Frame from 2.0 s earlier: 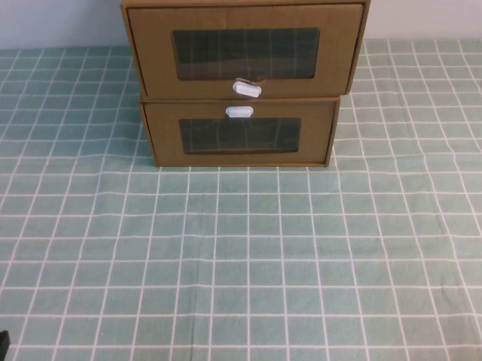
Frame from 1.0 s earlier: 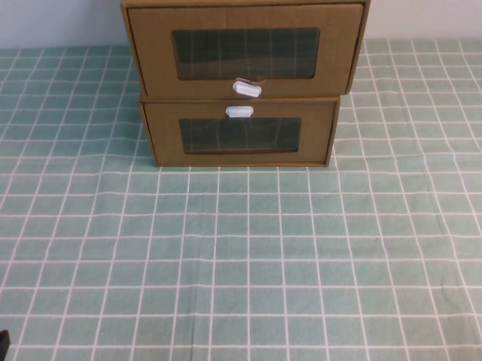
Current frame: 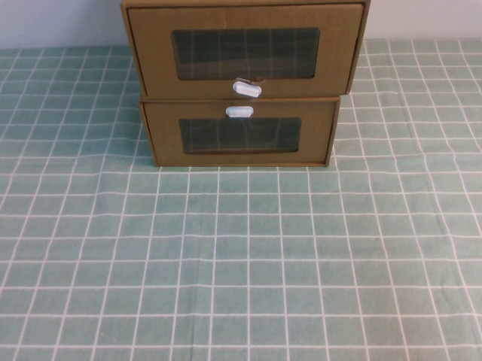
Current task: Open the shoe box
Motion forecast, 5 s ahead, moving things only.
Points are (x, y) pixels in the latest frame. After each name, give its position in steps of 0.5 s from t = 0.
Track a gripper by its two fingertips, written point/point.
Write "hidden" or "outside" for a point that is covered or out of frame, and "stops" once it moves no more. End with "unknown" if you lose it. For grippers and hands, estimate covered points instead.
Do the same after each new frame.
brown cardboard shoe box drawer: (246, 52) (246, 52) (246, 52) (246, 52) (246, 52) (246, 52) (248, 54) (251, 60) (253, 55) (257, 59) (261, 64)
left gripper: outside outside outside outside outside outside outside (238, 2)/(238, 0) outside outside (251, 4)/(251, 0)
right gripper: outside outside outside outside outside outside (331, 109)/(330, 101) (305, 120)/(308, 113) (299, 119)/(305, 115) (302, 137)/(313, 134) (279, 132)/(292, 130)

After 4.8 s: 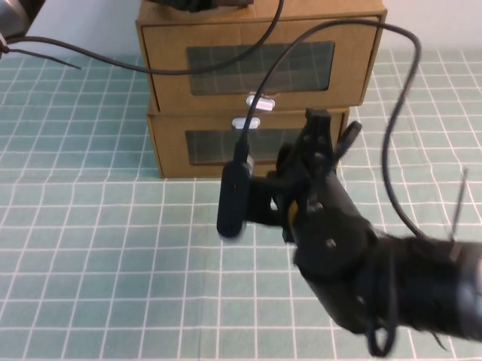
brown cardboard shoe box drawer: (261, 64) (261, 64) (259, 63) (258, 61) (260, 62) (260, 71) (260, 81) stops
right gripper: (282, 149)/(295, 146) (275, 108)/(288, 105) (267, 100)/(278, 94) (263, 97)/(273, 93) (266, 101)/(275, 97) (269, 131)/(279, 129) (272, 167)/(284, 166) (280, 160)/(292, 160) (266, 138)/(277, 136) (256, 135)/(266, 132) (255, 138)/(264, 136)

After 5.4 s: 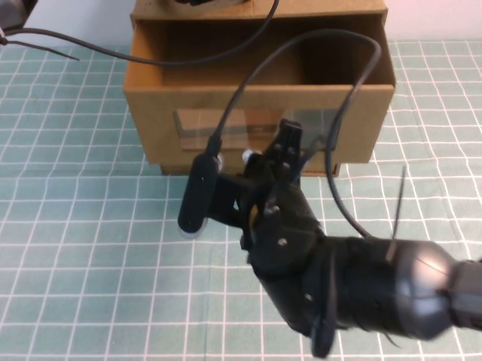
brown cardboard shoe box drawer: (260, 90) (268, 117) (258, 128) (250, 127) stops
right gripper: (251, 158)/(261, 156) (262, 210)/(273, 208) (250, 230)/(260, 229) (215, 238)/(231, 220) (220, 222)/(243, 180) (441, 83)/(450, 72) outside outside outside outside outside

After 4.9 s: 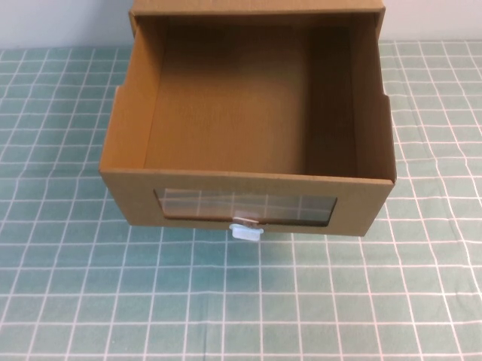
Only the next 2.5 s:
left gripper: outside (0, 326)/(4, 326) (2, 334)/(7, 334) stops

